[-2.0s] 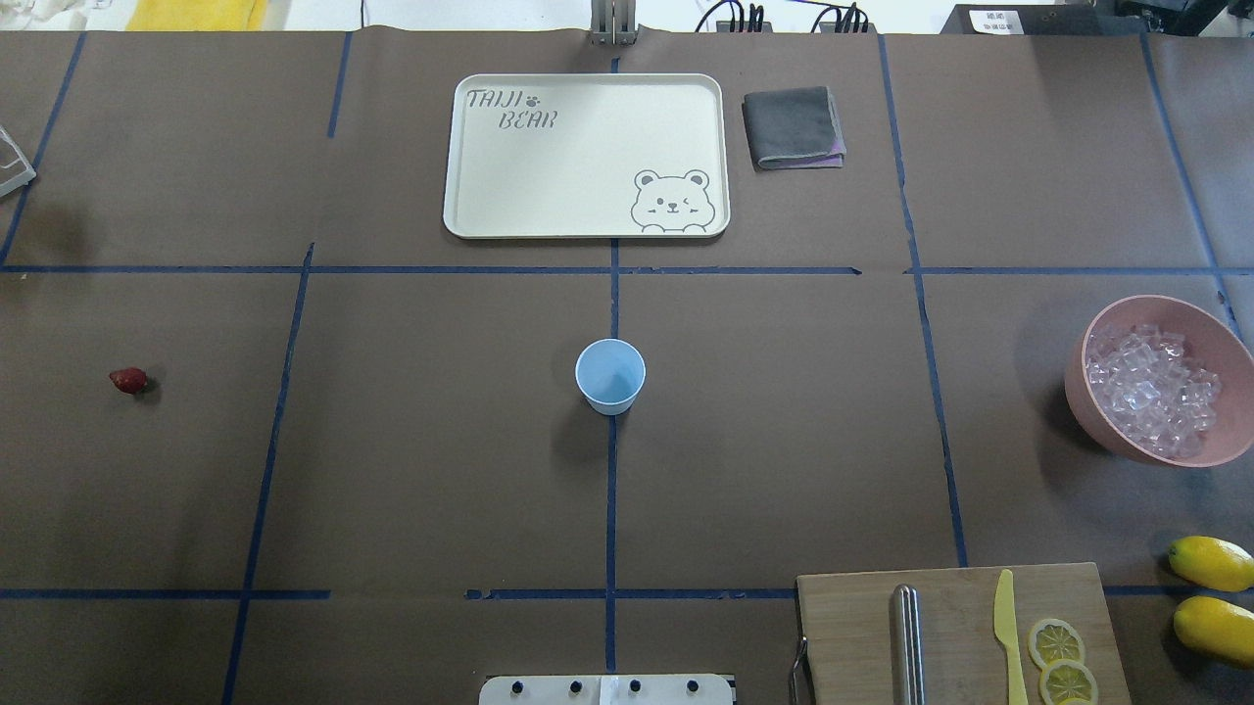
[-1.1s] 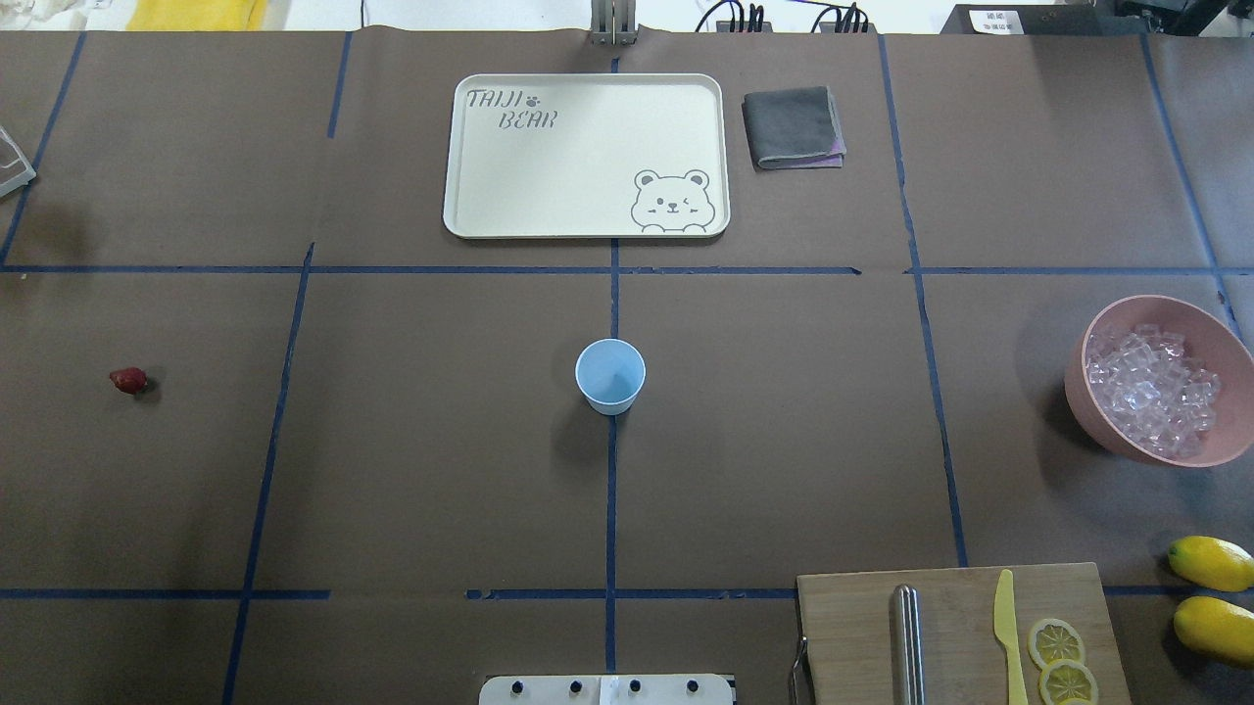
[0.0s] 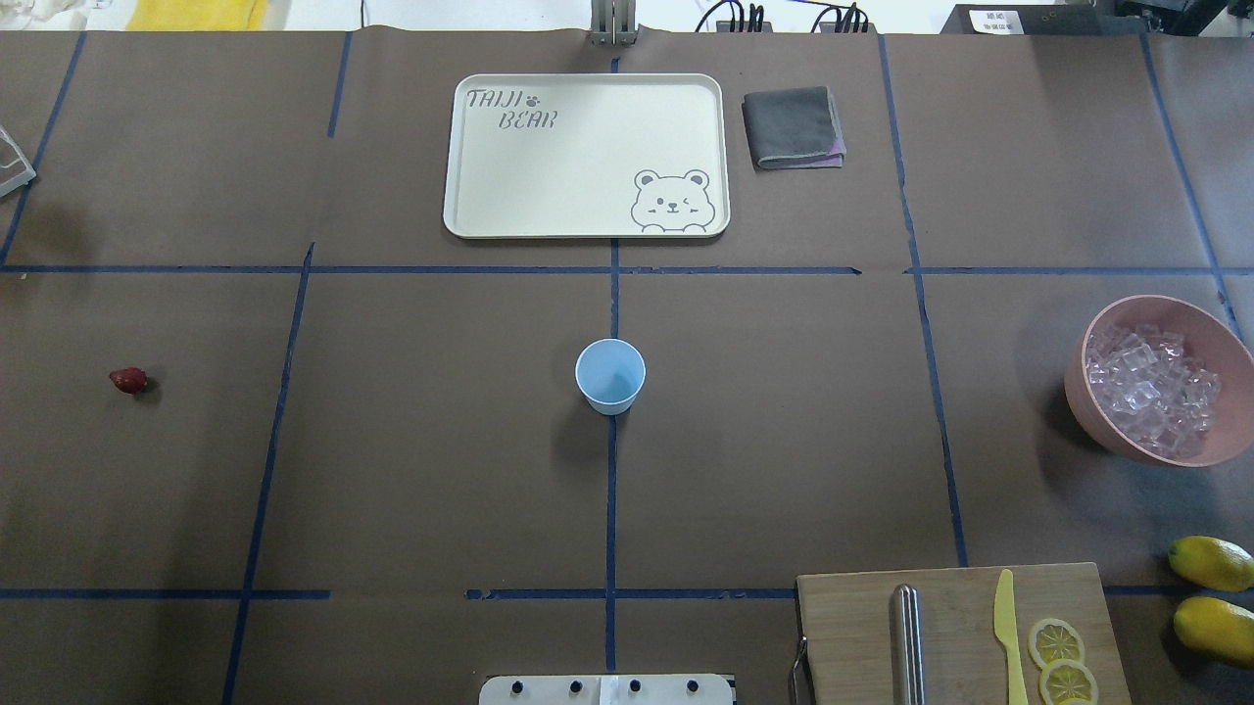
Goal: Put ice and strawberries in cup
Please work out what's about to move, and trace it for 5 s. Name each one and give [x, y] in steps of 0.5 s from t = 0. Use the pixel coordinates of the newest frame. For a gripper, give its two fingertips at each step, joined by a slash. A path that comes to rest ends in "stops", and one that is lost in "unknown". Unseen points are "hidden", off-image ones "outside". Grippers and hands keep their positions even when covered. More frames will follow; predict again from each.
clear ice cube: [1180, 407] [1180, 407] [1180, 407] [1180, 407] [1180, 407] [1180, 407] [1180, 407] [1181, 400] [1183, 394] [1133, 345] [943, 329]
robot's right gripper: outside [1208, 401]/outside [1192, 410]/outside [1180, 403]/[1243, 385] [1174, 404]/[1229, 387] [1177, 408]/[1230, 392] [1172, 404]/[1216, 390] [1172, 399]/[1205, 389] [1180, 392]/[1197, 387] [1145, 342]/[1163, 339] [936, 310]/[954, 314]

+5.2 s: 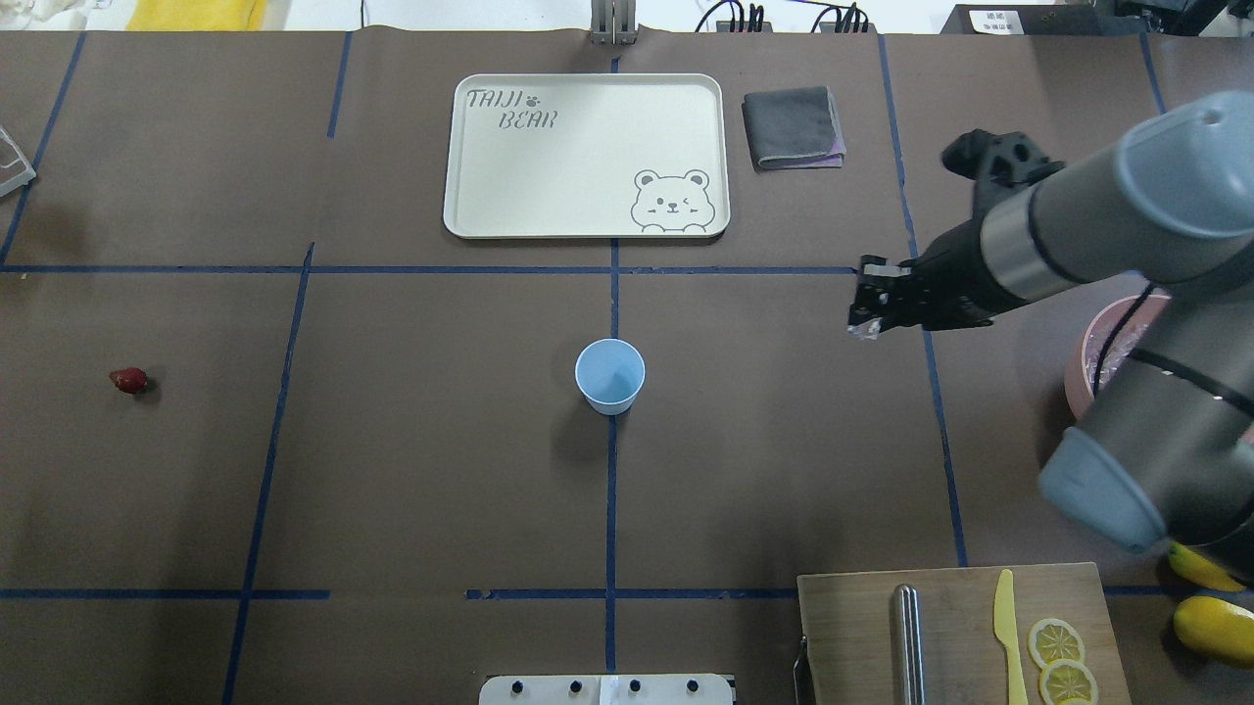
clear ice cube: [864, 327] [665, 347] [602, 354] [598, 374] [598, 390] stops
robot's right gripper: [846, 317]/[864, 323] [652, 335]/[670, 342] [590, 342]/[607, 349] [586, 344]/[622, 358] [630, 318]/[688, 341] [845, 311]/[904, 321] [1055, 353]/[1107, 349] [1120, 366]/[1182, 354] [1127, 375]/[1187, 363] [1122, 383]/[1178, 373] [1114, 395]/[1168, 385]

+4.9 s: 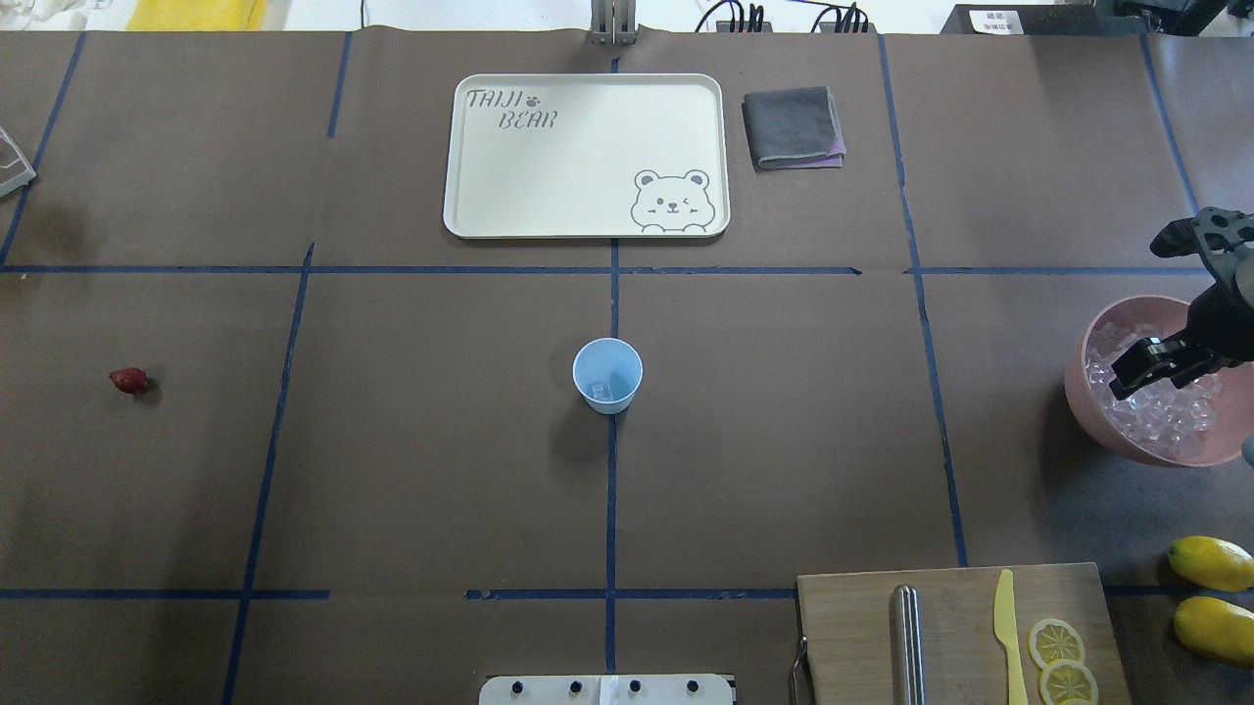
clear ice cube: [1136, 398] hidden hidden hidden hidden hidden [638, 358] [615, 374] [613, 378] [607, 375] [615, 382]
robot's right gripper: [1115, 393]/[1170, 382] [1114, 401]/[1162, 391] [1126, 403]/[1150, 398] [1118, 386]/[1134, 382] [1010, 338]/[1028, 336] [736, 353]/[755, 356] [619, 350]/[638, 356] [604, 372]/[622, 378] [606, 374]/[624, 380] [592, 364]/[632, 377] [602, 350]/[644, 364]

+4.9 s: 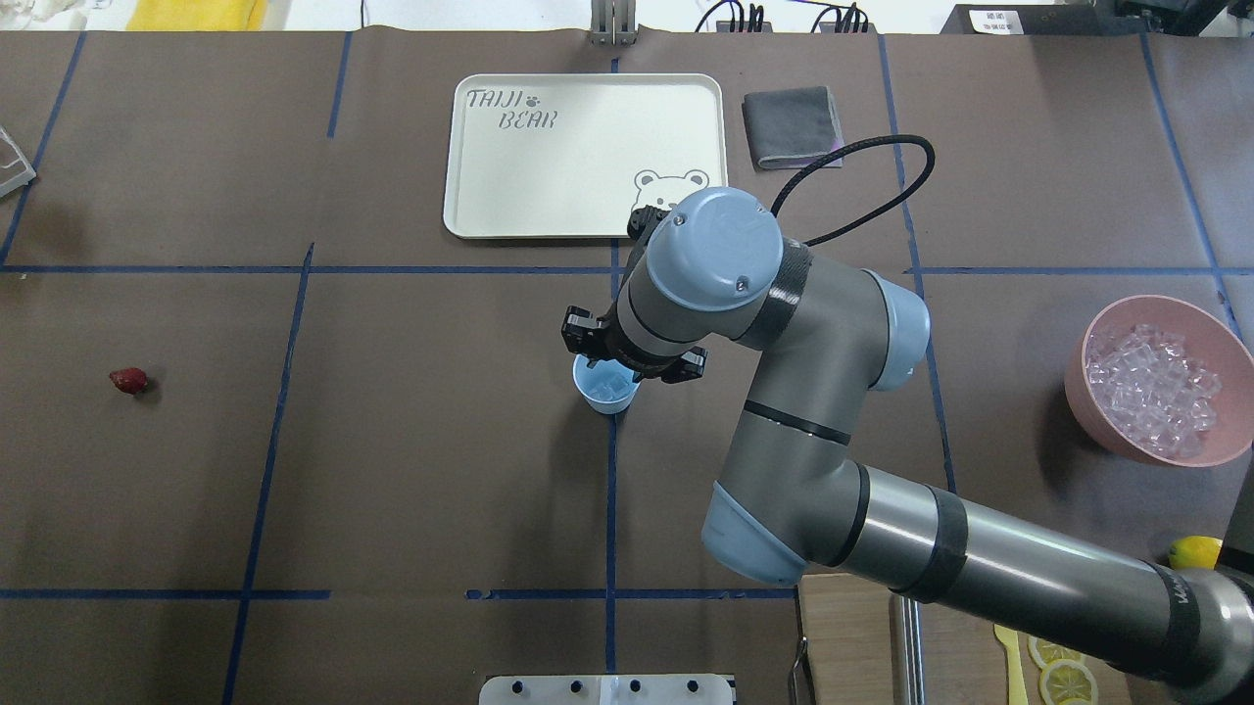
robot's right gripper: [594, 358]/[636, 371] [725, 313]/[769, 328] [948, 310]/[996, 315] [1081, 338]/[1128, 326] [1124, 359]/[1169, 332] [1129, 362]/[1183, 328] [1121, 371]/[1172, 338] [1115, 376]/[1161, 347] [1117, 377]/[1159, 353] [1128, 370]/[1142, 361] [1072, 318]/[1089, 311]

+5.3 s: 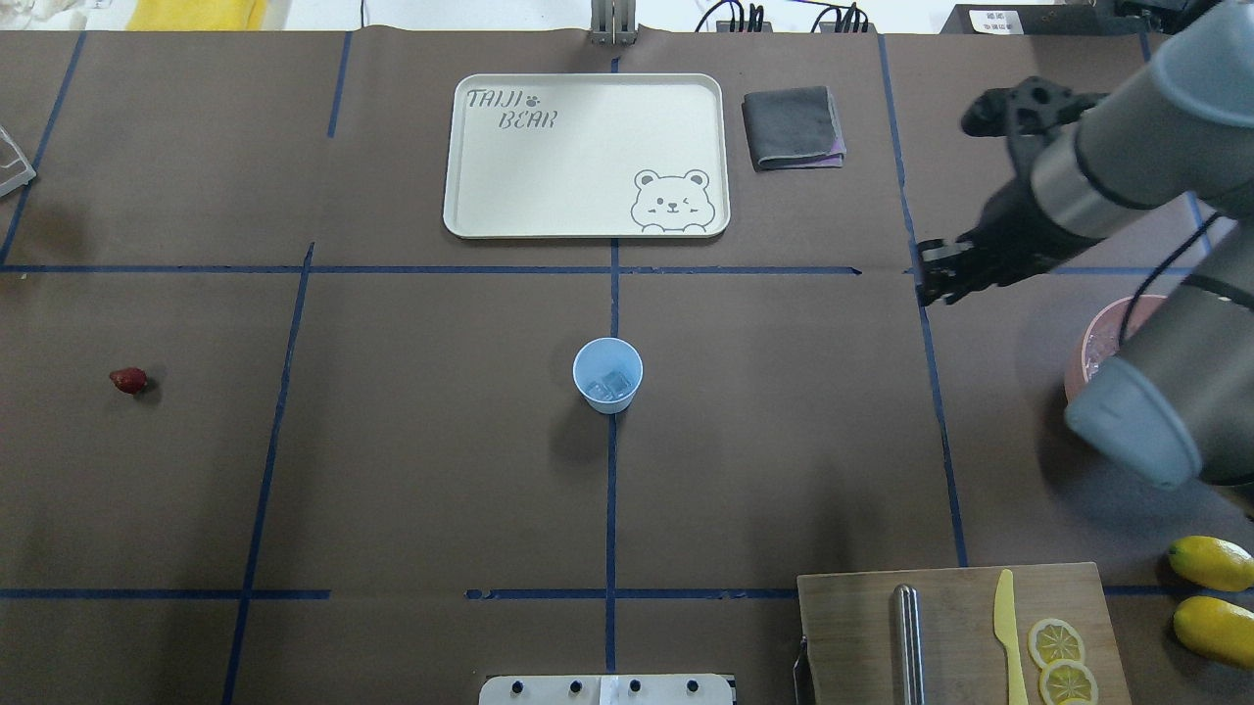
robot's left gripper: outside outside outside outside outside outside outside [6, 373]/[84, 368] [94, 388]/[172, 384] stops
robot's right gripper: [926, 298]/[945, 296] [702, 315]/[721, 320] [609, 357]/[626, 363] [602, 365]/[623, 373] [584, 354]/[641, 373] [683, 299]/[747, 325] [923, 281]/[1005, 301] [1041, 287]/[1121, 295] stops

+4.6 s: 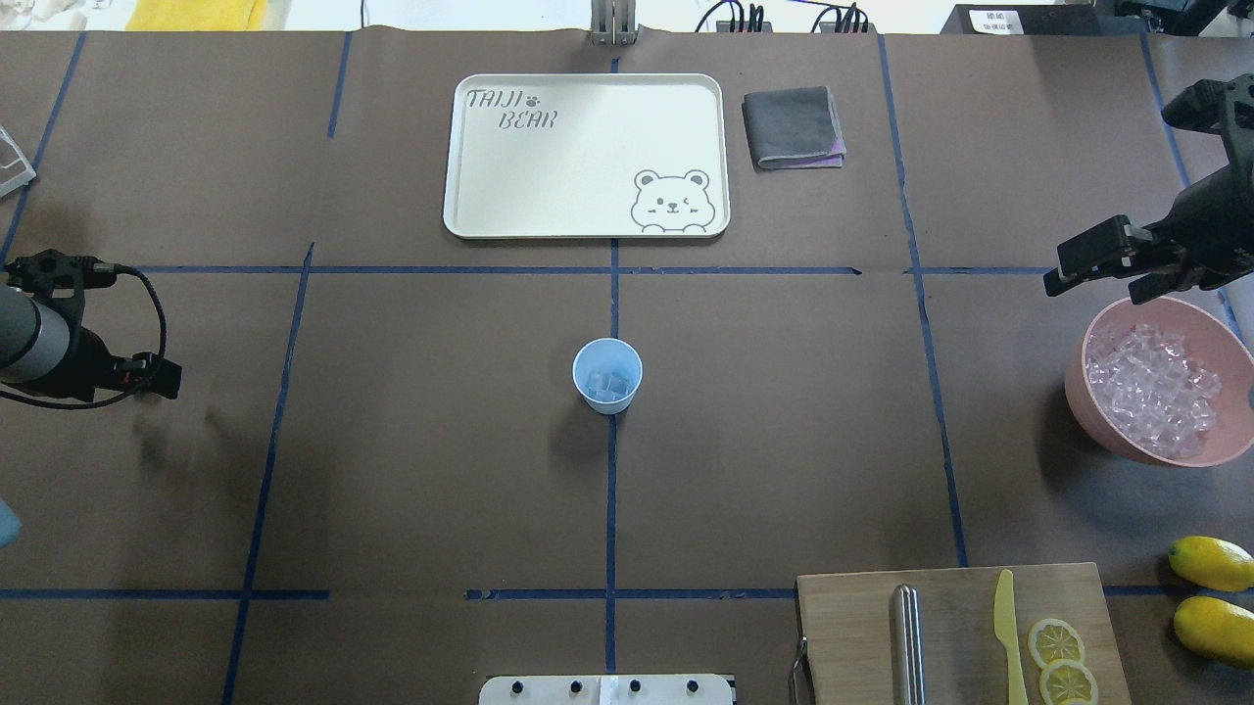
red strawberry: hidden hidden hidden hidden hidden hidden hidden hidden [478, 351] [532, 357] [587, 362]
robot's left gripper: [93, 394]/[172, 392] [94, 395]/[172, 393] [98, 396]/[169, 394] [99, 394]/[164, 392] [101, 391]/[159, 389] [117, 386]/[143, 385] [130, 362]/[156, 361] [273, 315]/[297, 309] [490, 371]/[515, 361] [580, 388]/[605, 379] [594, 372]/[619, 364]

